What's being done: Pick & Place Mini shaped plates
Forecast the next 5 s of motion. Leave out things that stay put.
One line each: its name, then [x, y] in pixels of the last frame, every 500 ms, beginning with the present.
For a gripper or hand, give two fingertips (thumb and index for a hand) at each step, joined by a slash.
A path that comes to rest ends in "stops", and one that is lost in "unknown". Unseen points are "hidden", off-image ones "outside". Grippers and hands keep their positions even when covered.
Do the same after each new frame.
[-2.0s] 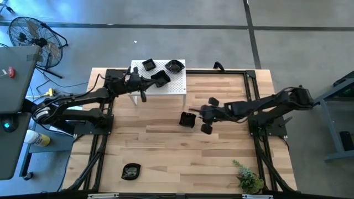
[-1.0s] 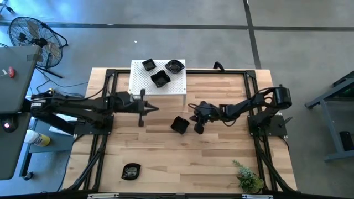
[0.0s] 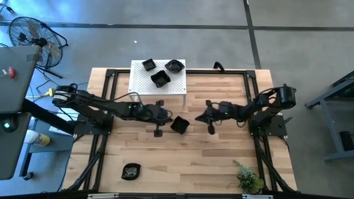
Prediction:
robot's left gripper: [173, 120]/[173, 120] [178, 125]/[177, 129] [180, 128]/[179, 132] [180, 127]/[179, 131] [181, 127]/[180, 131] [181, 127]/[180, 132] [181, 124]/[181, 129] [181, 125]/[181, 132] [179, 128]/[178, 134] [179, 130]/[179, 130] [181, 128]/[181, 129]
robot's right gripper: [195, 120]/[195, 120] [202, 116]/[202, 116] stops

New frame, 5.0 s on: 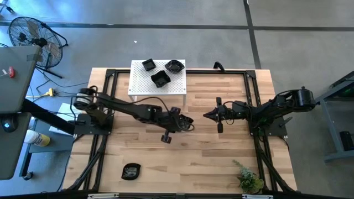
black square mini plate: [184, 123] [183, 116] [174, 100] [166, 85] [158, 73] [159, 75] [160, 78] stops
human hand: outside outside outside outside [123, 196]/[104, 191] [127, 192]/[113, 188] [132, 193]/[117, 192] outside outside outside outside
robot's left gripper: [181, 128]/[181, 129] [179, 122]/[179, 122] [166, 106]/[166, 106] [156, 86]/[156, 86] [153, 81]/[153, 81] [154, 81]/[154, 81] [156, 82]/[156, 83] [158, 78]/[157, 83] [158, 86]/[158, 86] [158, 110]/[158, 110] [144, 137]/[144, 137]

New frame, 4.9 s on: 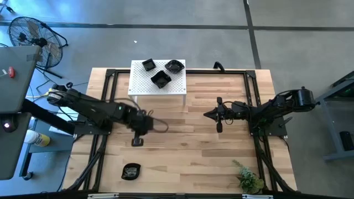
black rounded mini plate: [131, 171] [131, 171] [131, 171] [134, 169] [143, 163] [172, 135] [176, 126] [177, 121] [178, 121] stops
robot's left gripper: [148, 132]/[148, 132] [133, 153]/[133, 153] [129, 160]/[129, 164] [130, 164]/[130, 166] [141, 156]/[141, 156] [171, 130]/[171, 130] [167, 126]/[167, 126] [174, 124]/[174, 124] [173, 126]/[175, 125] [172, 124]/[174, 125] [164, 125]/[164, 125]

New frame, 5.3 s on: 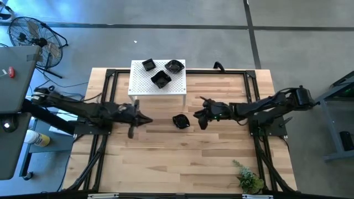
black rounded mini plate: [181, 121] [181, 121] [180, 122] [179, 108] [179, 84] [178, 69] [176, 68] stops
robot's left gripper: [153, 121]/[153, 121] [144, 115]/[144, 115] [144, 108]/[144, 108] [142, 103]/[142, 103] [137, 99]/[137, 99] [138, 100]/[138, 100] [138, 99]/[138, 99] [138, 100]/[138, 100] [138, 100]/[138, 100] [139, 103]/[139, 103] [139, 99]/[139, 99]
robot's right gripper: [194, 115]/[195, 114] [188, 119]/[190, 117] [186, 122]/[187, 121] [184, 117]/[184, 116] [188, 81]/[189, 80] [181, 61]/[182, 61] [180, 58]/[180, 58] [178, 62]/[180, 61] [182, 59]/[182, 59] [190, 84]/[190, 84] [215, 95]/[215, 95]

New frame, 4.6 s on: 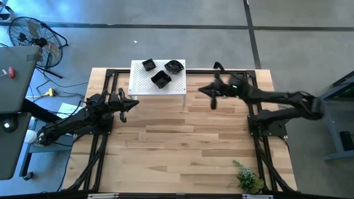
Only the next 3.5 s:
human hand: outside outside outside outside outside [11, 161]/[5, 147] [17, 134]/[7, 122] [18, 126]/[11, 115]
robot's right gripper: [197, 89]/[197, 89] [217, 96]/[217, 96] [223, 98]/[223, 98] stops

